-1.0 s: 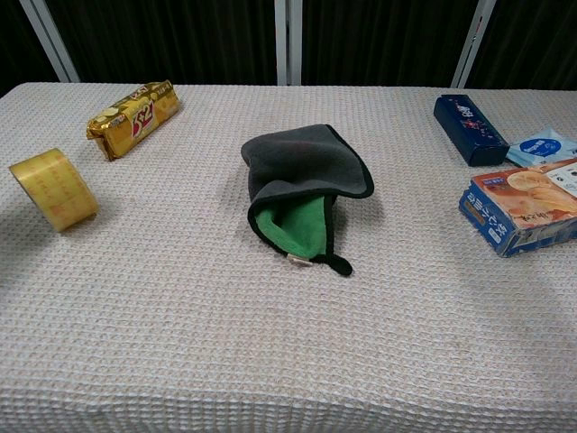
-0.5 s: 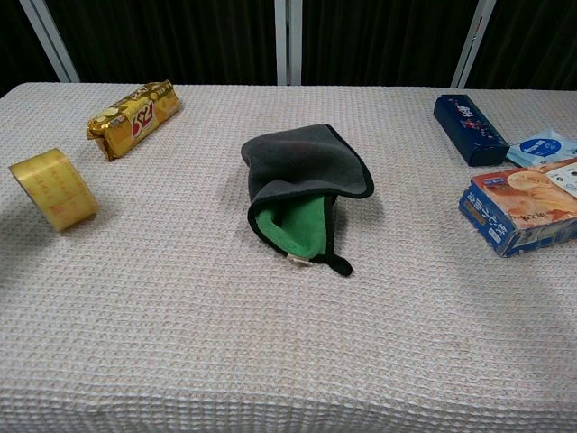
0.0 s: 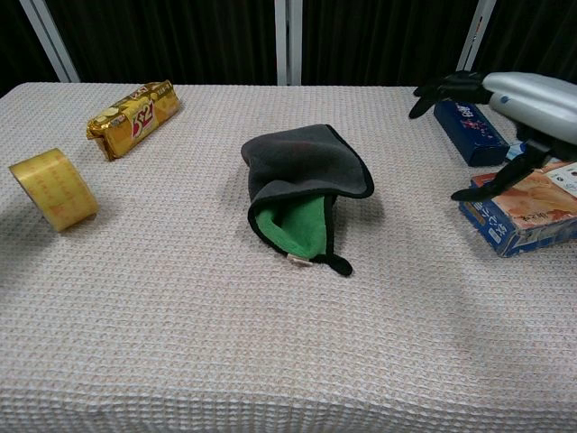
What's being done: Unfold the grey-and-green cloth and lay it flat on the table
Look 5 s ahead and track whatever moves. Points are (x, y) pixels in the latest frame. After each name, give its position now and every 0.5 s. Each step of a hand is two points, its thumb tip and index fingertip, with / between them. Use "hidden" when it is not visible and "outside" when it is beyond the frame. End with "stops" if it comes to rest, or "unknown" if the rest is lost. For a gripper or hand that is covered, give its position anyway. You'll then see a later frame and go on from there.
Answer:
grey-and-green cloth: (304, 189) (304, 189) (300, 180) (298, 155) (310, 105) (296, 66) (267, 63) (226, 81) (227, 81) (234, 77) (251, 63)
left robot hand: outside outside outside outside (170, 63)/(182, 59) (162, 85)/(172, 70) (153, 130)/(154, 96) (179, 124)/(163, 105) (179, 128)/(167, 118) (163, 108)/(154, 102) (147, 78)/(139, 69)
right robot hand: (452, 197)/(410, 116) (372, 213)/(348, 176) (342, 145)/(335, 142) (320, 60)/(311, 59) outside outside outside outside outside outside outside

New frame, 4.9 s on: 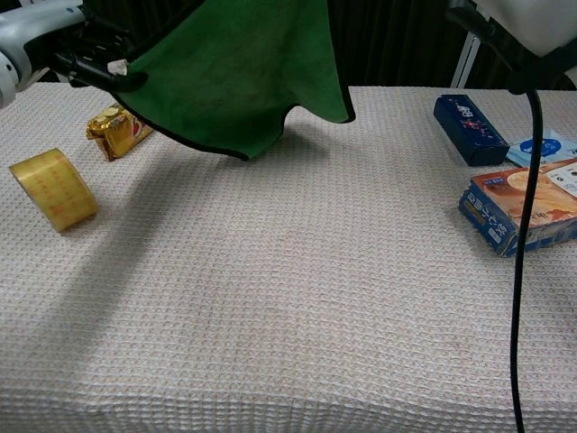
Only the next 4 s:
grey-and-green cloth: (251, 68) (251, 45) (252, 95) (248, 161) (248, 198) (245, 216) (243, 231) (242, 240) (242, 240)
yellow tape roll: (54, 189) (54, 189) (54, 189) (54, 189) (54, 189) (54, 189) (54, 189) (48, 182) (40, 170)
left robot hand: (147, 78)/(139, 69) outside (114, 87)/(110, 73) (93, 184)/(87, 170) (103, 243)/(97, 227) (103, 277)/(105, 262) (79, 298)/(119, 241) (44, 281)/(102, 196) (13, 237)/(63, 145)
right robot hand: outside outside outside (353, 102)/(342, 101) (382, 192)/(371, 194) (362, 252)/(352, 257) (388, 300)/(325, 255) (424, 265)/(344, 187) (454, 170)/(397, 87)

